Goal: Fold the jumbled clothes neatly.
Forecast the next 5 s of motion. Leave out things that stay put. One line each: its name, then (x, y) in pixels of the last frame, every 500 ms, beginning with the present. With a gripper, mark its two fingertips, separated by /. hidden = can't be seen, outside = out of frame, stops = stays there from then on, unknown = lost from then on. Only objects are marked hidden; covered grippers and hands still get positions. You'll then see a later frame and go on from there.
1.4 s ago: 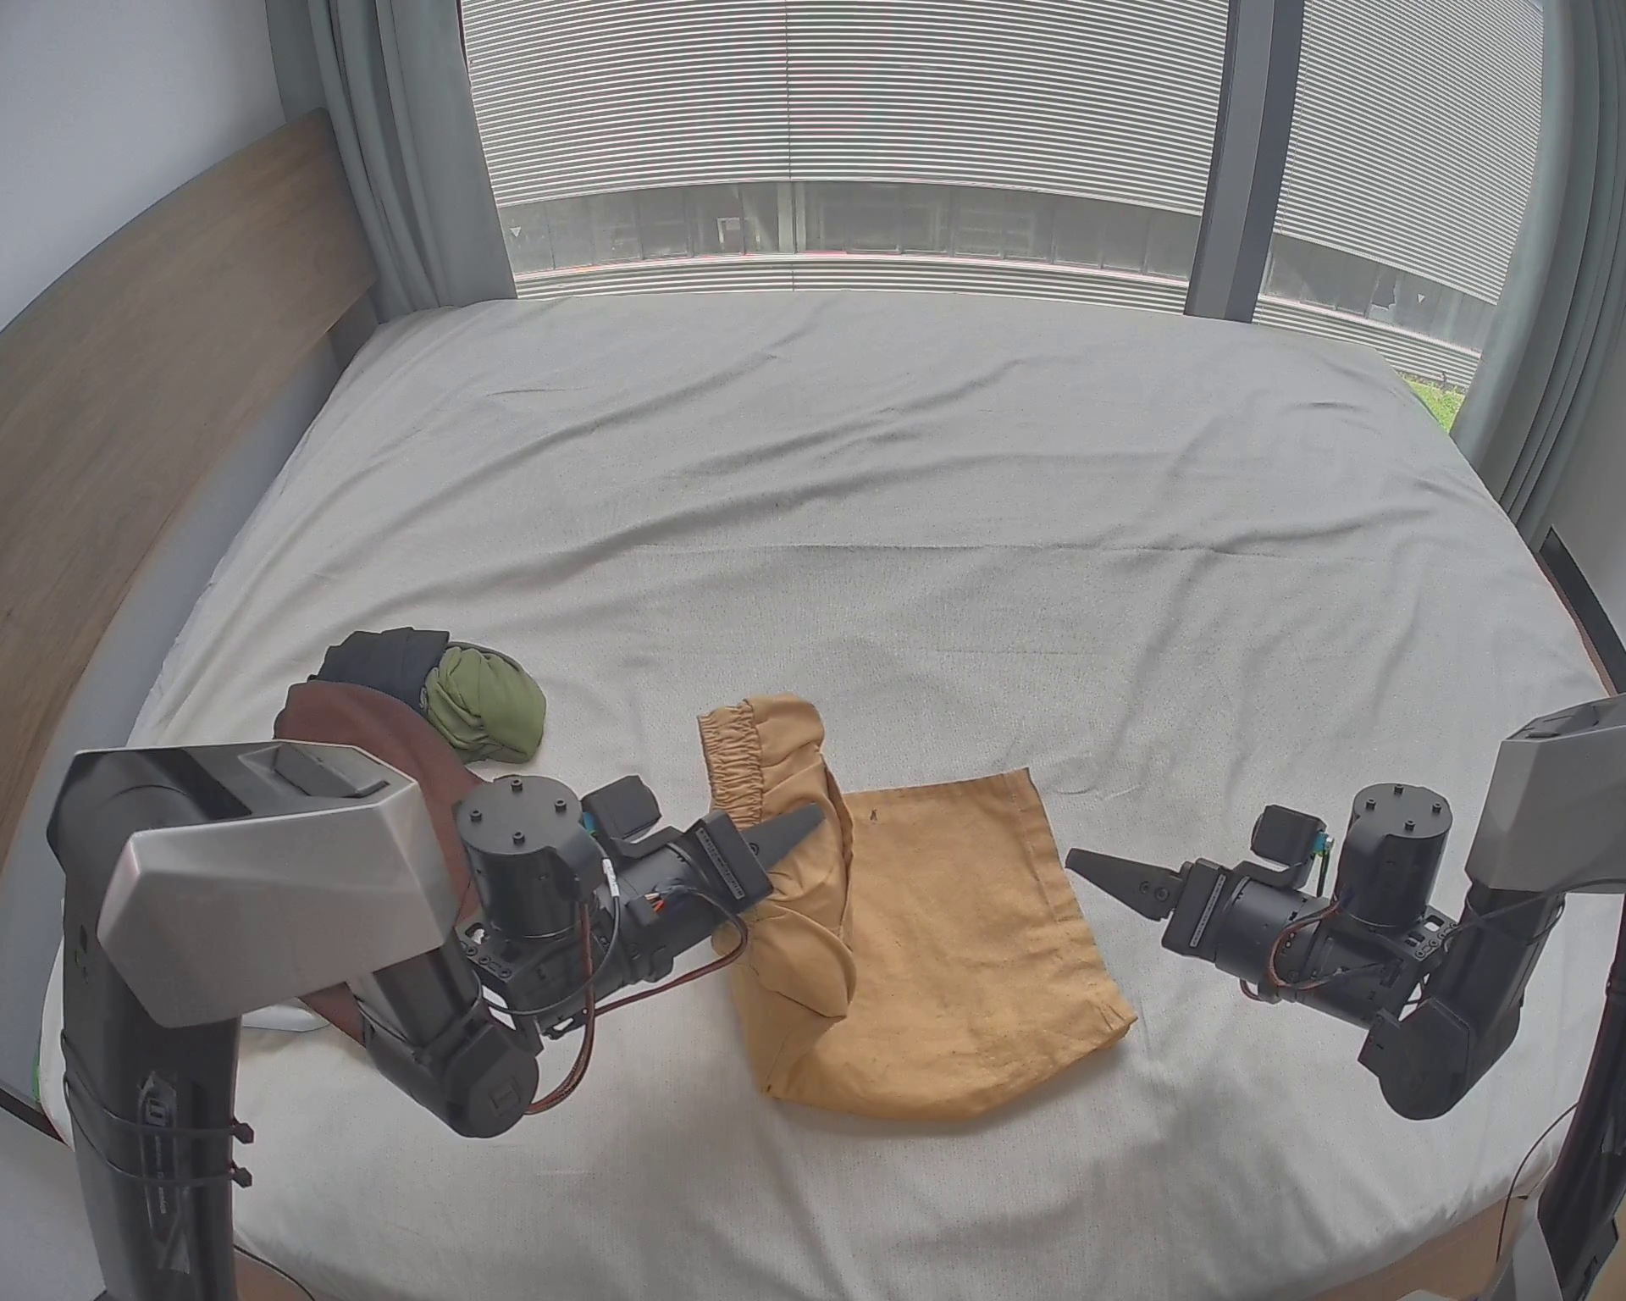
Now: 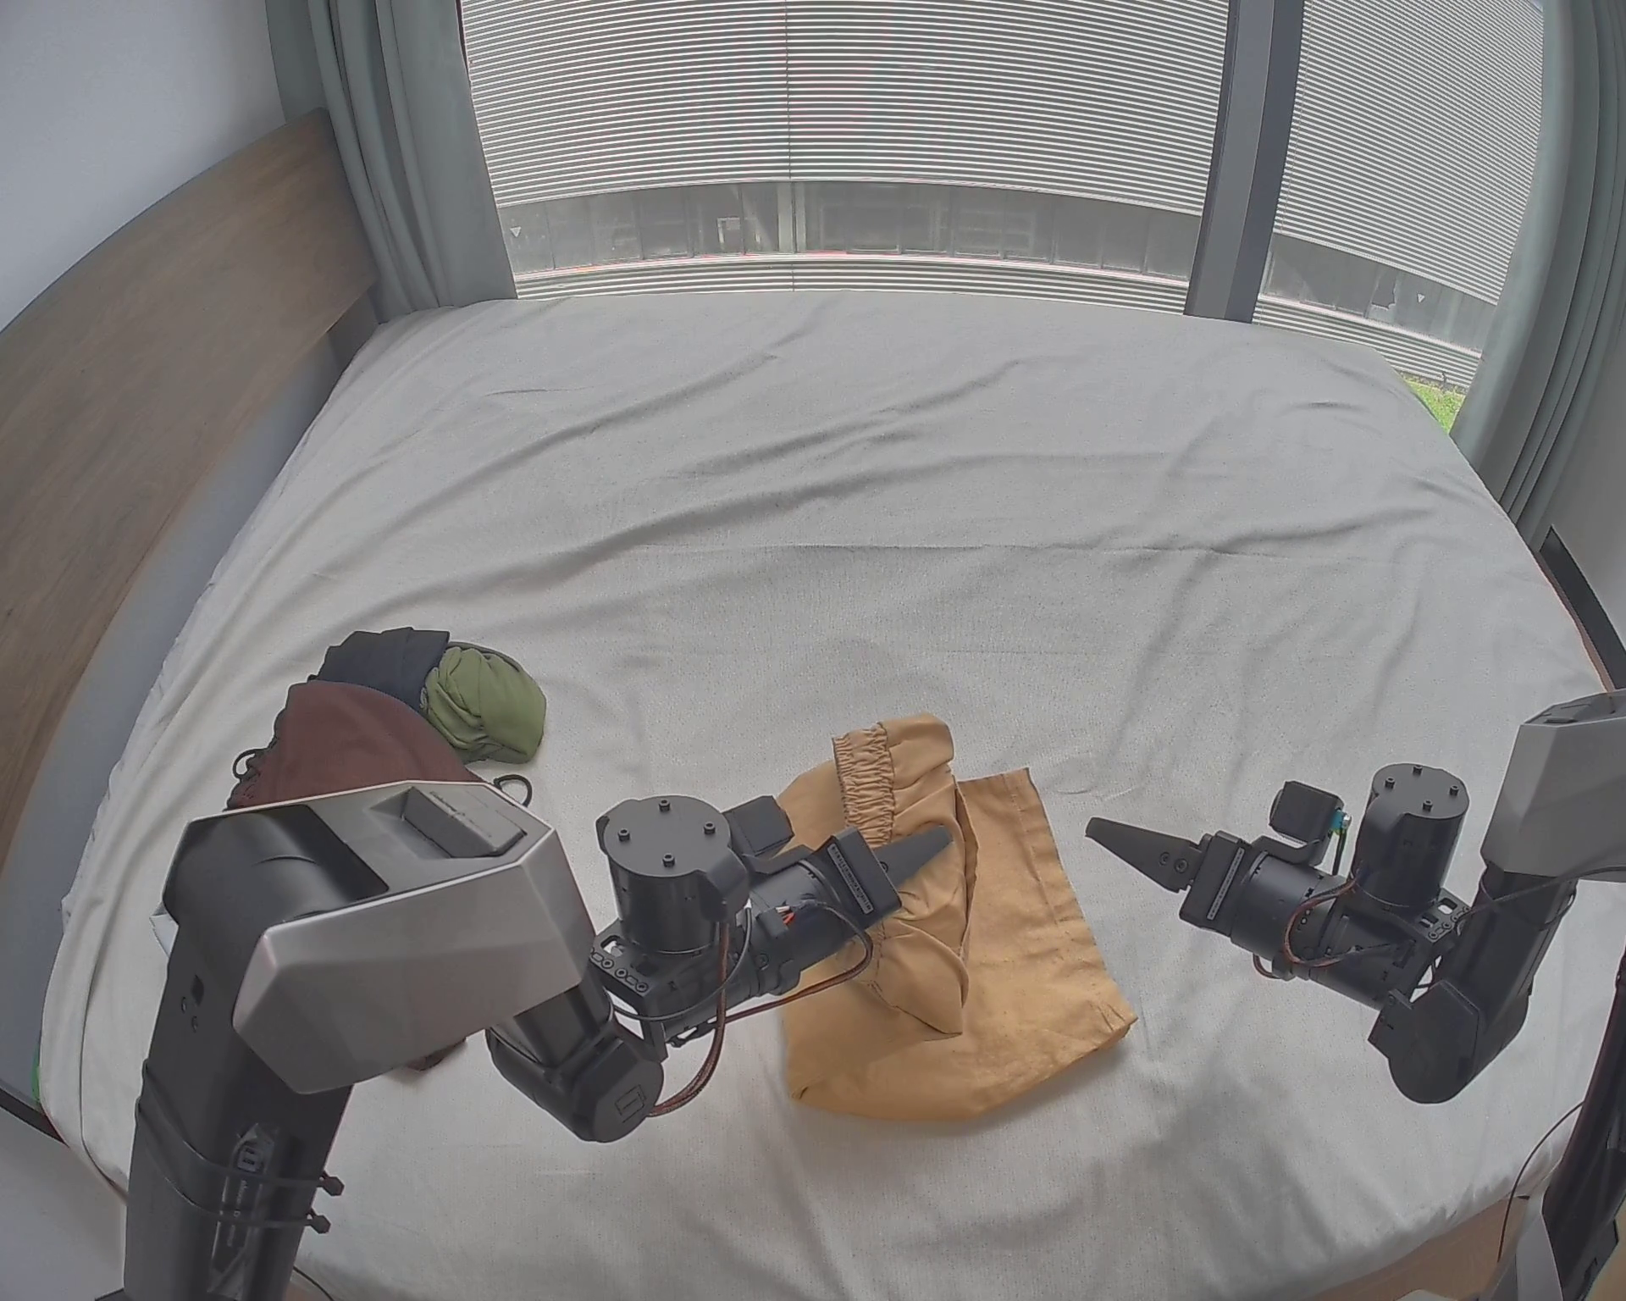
robot's left gripper: (932, 839)/(942, 832) (962, 854)/(973, 847) (939, 867)/(1009, 824) (853, 895)/(933, 866) (643, 864)/(715, 837) (518, 905)/(600, 938) (504, 959)/(589, 1005) (513, 976)/(597, 1023) stops
robot's right gripper: (1096, 820)/(1156, 846) (1100, 816)/(1159, 842) (1100, 815)/(1159, 842) (1100, 819)/(1160, 845) (1092, 827)/(1152, 851) (1103, 842)/(1163, 861) (1099, 972)/(1169, 973) (1074, 1001)/(1139, 1018) (1047, 1014)/(1114, 1029) (1023, 1014)/(1093, 1029) (1053, 1017)/(1065, 1020)

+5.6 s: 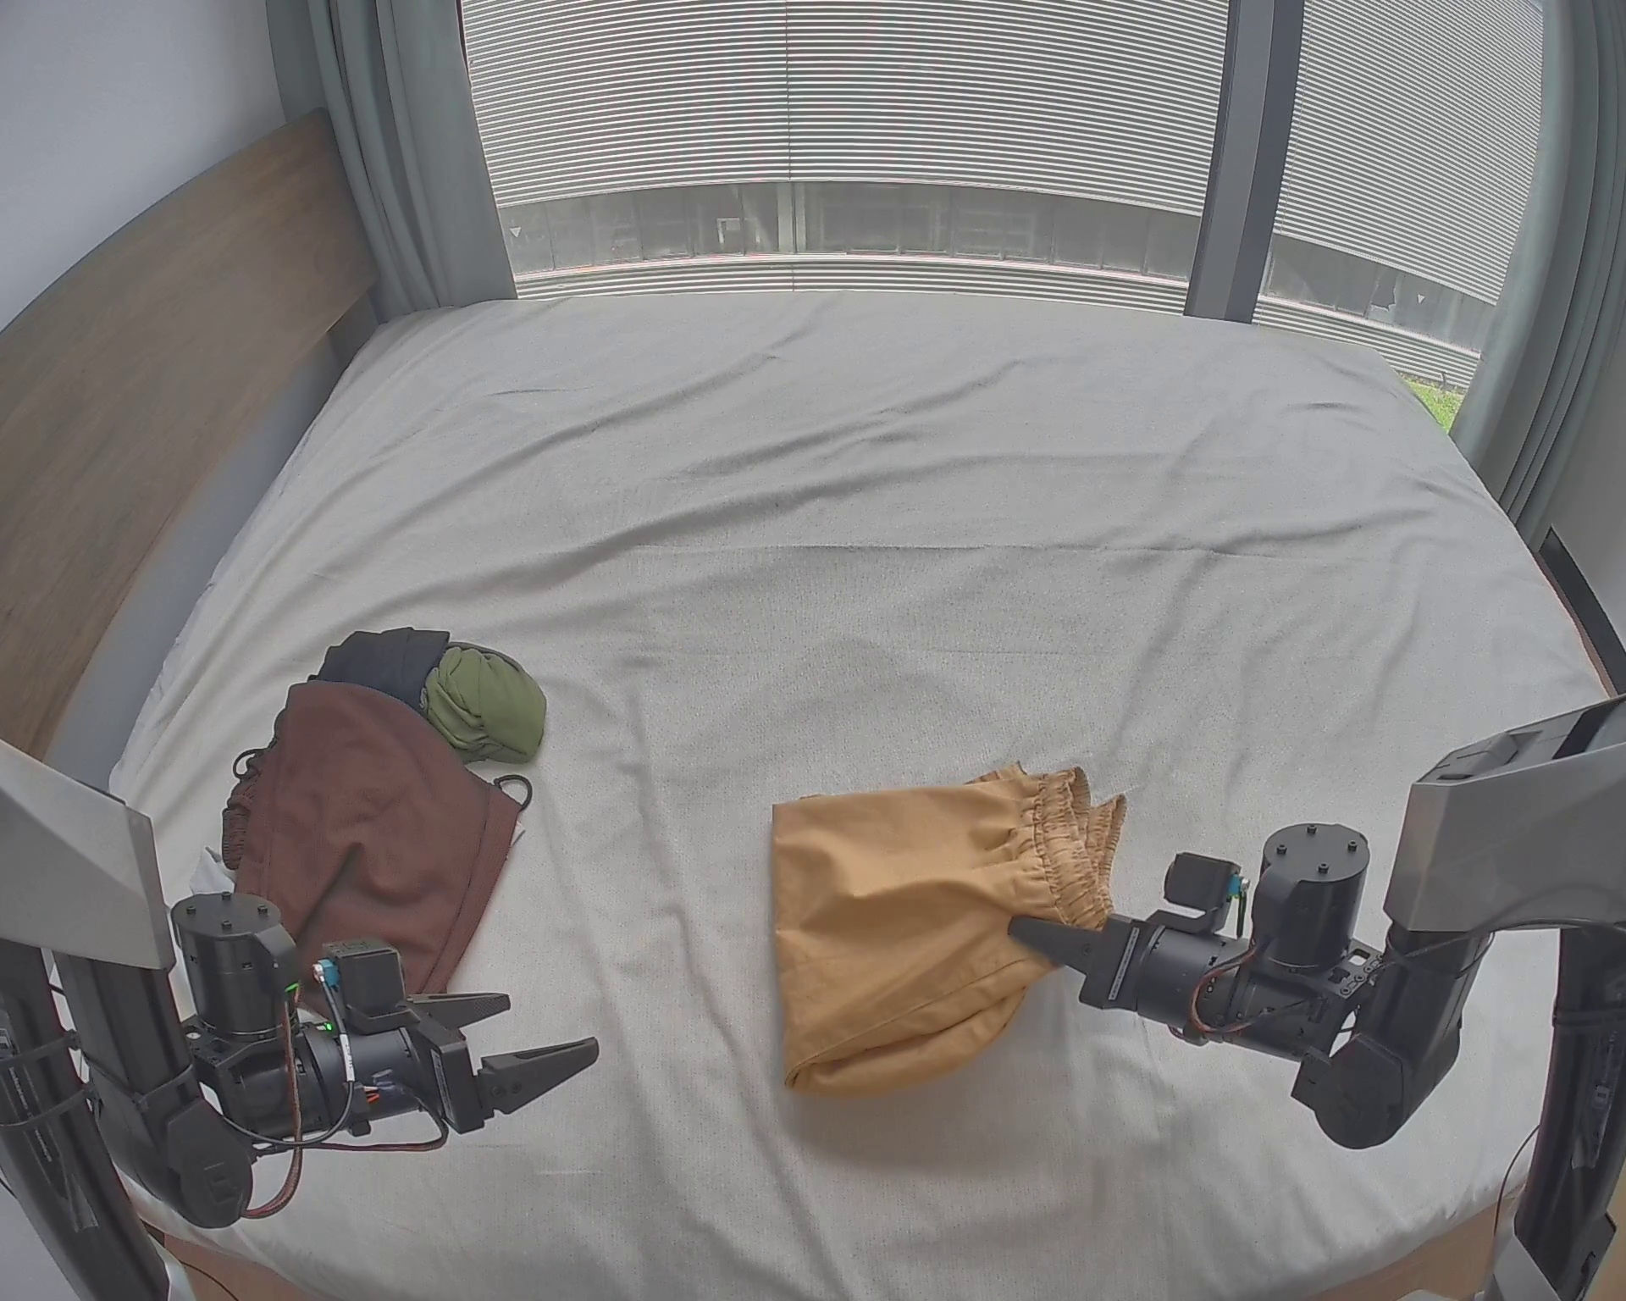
tan shorts: (925, 915) (915, 859) (907, 783) (897, 717) (884, 704) (871, 630) (869, 699) (884, 755) (888, 763) stops
robot's right gripper: (1017, 921)/(1029, 923) (1003, 820)/(1014, 822) (989, 724)/(1000, 727) (979, 658)/(989, 661) (958, 648)/(968, 652) (941, 569)/(951, 574) (935, 658)/(944, 661) (952, 813)/(963, 815) (941, 841)/(983, 846) (1034, 711)/(1099, 725) (957, 719)/(1027, 725)

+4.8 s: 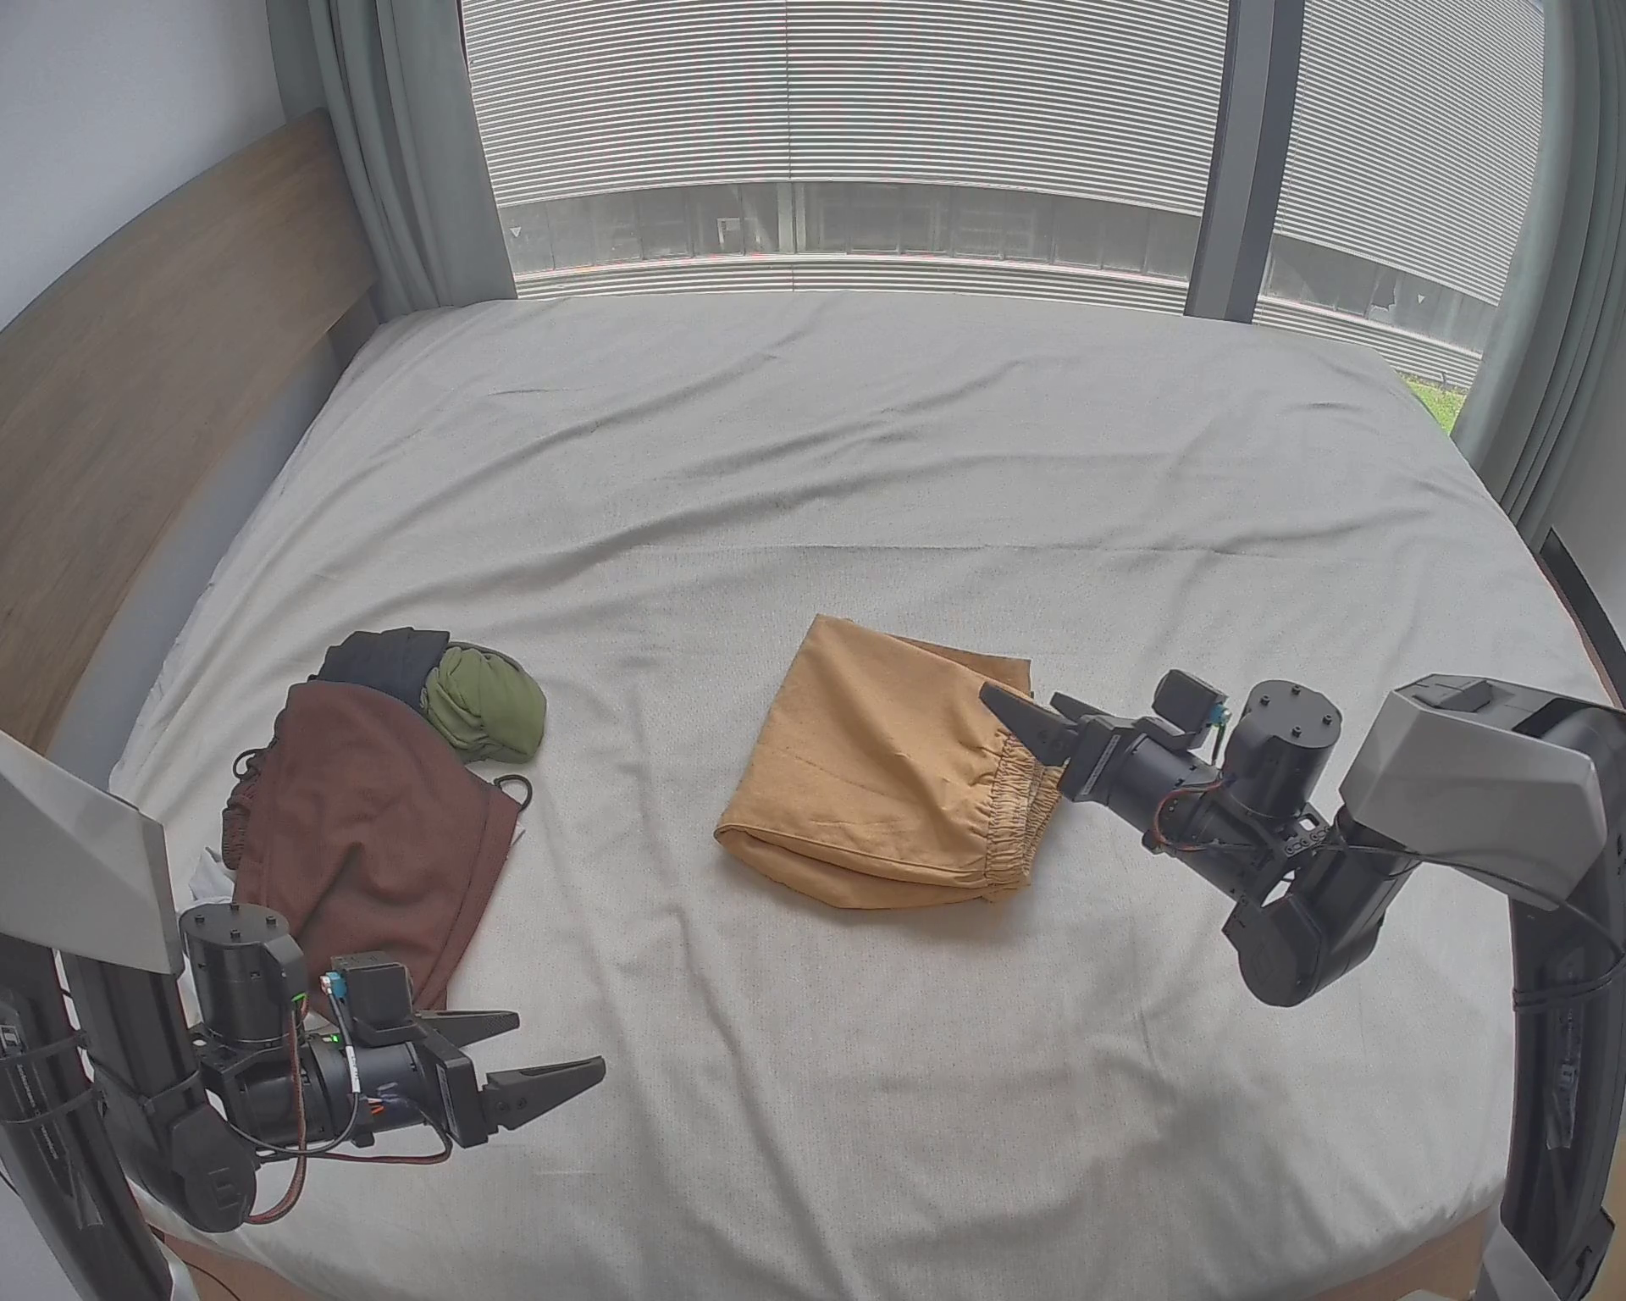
robot's left gripper: (516, 1018)/(598, 1067) (514, 1015)/(595, 1063) (505, 984)/(587, 1037) (425, 859)/(495, 949) (310, 979)/(343, 1150) (198, 1106)/outside (107, 1074)/(219, 1183) (70, 1088)/(187, 1153) stops
robot's right gripper: (997, 682)/(1066, 693) (942, 785)/(1012, 789) (975, 723)/(1048, 734) (1257, 633)/(1316, 648) (1521, 719)/(1542, 712) (1552, 1047)/(1583, 969) (1558, 1044)/outside (1578, 1039)/outside (1569, 1049)/outside (1538, 1080)/(1620, 1029) (1539, 1079)/(1622, 1025)

